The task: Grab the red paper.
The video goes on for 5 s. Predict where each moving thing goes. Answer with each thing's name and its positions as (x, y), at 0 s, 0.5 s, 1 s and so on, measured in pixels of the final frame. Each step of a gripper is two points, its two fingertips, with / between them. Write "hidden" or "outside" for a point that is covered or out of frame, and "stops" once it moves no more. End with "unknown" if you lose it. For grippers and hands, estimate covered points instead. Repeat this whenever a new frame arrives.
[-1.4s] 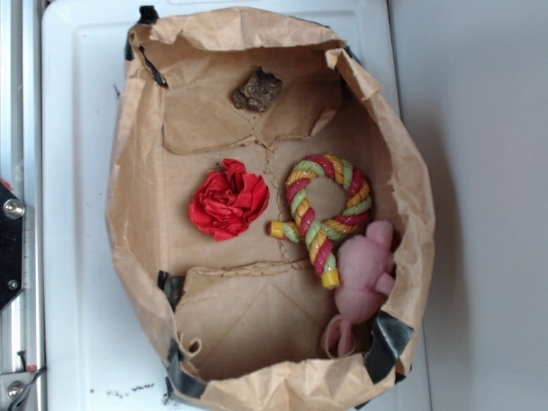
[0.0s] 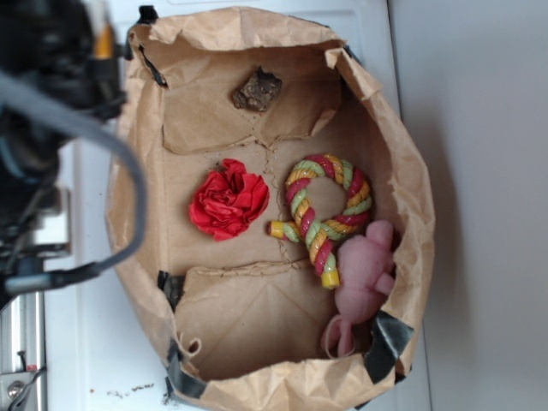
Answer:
black robot gripper: outside outside outside (259, 164)/(240, 43) (256, 187)/(243, 67) (252, 214)/(247, 97) (253, 229)/(251, 118) (256, 229)/(253, 126) (250, 232)/(247, 136) (248, 234)/(246, 144) (256, 235)/(255, 150)

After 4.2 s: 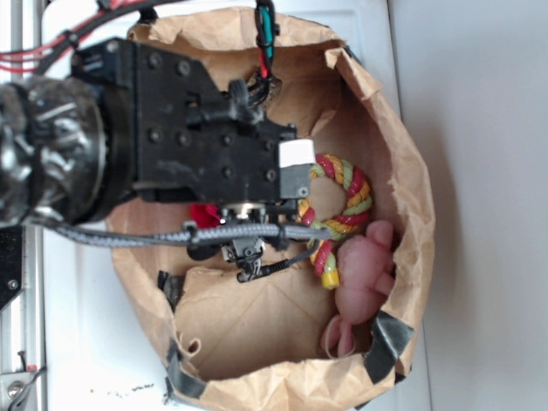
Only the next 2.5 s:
crumpled red paper: (229, 200) (230, 200) (237, 197) (250, 191) (237, 188) (213, 182)
black robot gripper: (243, 234)/(240, 140) (251, 235)/(249, 146) (263, 227)/(262, 156) (275, 209)/(275, 170) (261, 200)/(261, 170) (235, 193)/(235, 160)

